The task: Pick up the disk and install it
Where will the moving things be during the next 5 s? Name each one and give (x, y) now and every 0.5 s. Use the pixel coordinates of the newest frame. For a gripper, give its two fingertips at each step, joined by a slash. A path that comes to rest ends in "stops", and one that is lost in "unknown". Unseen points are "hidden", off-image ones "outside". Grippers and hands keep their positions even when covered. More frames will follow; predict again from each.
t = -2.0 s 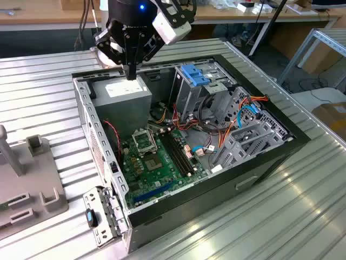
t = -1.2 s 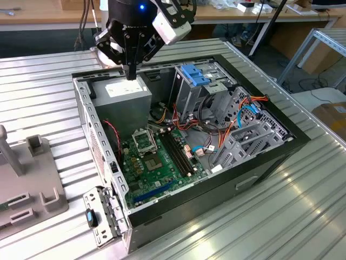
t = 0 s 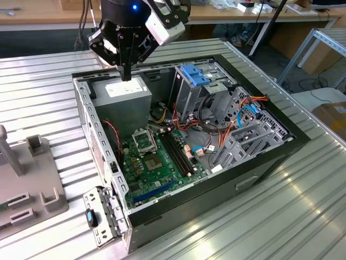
gripper: (126, 79)/(126, 79) (126, 79)/(126, 79) (121, 80)/(121, 80) (112, 82)/(112, 82) (105, 83)/(105, 83) (99, 85)/(98, 85) (91, 86)/(91, 86) (81, 89)/(80, 89) (72, 90)/(72, 90) (68, 91)/(67, 92) (66, 92)/(65, 92)

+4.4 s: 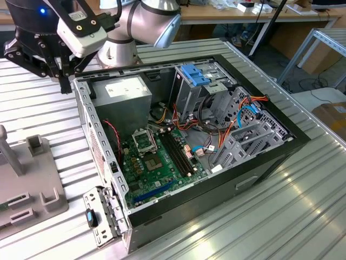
gripper: (68, 91)/(68, 91) (66, 92)/(66, 92) (63, 93)/(63, 93) (57, 94)/(57, 94) (52, 95)/(51, 95) (44, 97)/(43, 97) (37, 98)/(36, 98) (34, 99)/(33, 99) (34, 99)/(33, 99) (34, 99)/(33, 99) (30, 99)/(30, 99)

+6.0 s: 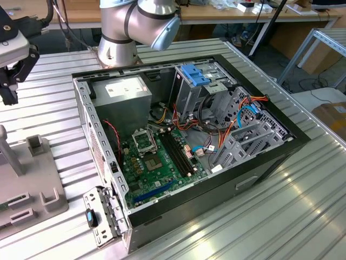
gripper: (14, 103)/(14, 103) (9, 104)/(9, 104) (8, 104)/(8, 104) (5, 105)/(5, 105) outside outside outside outside outside outside outside

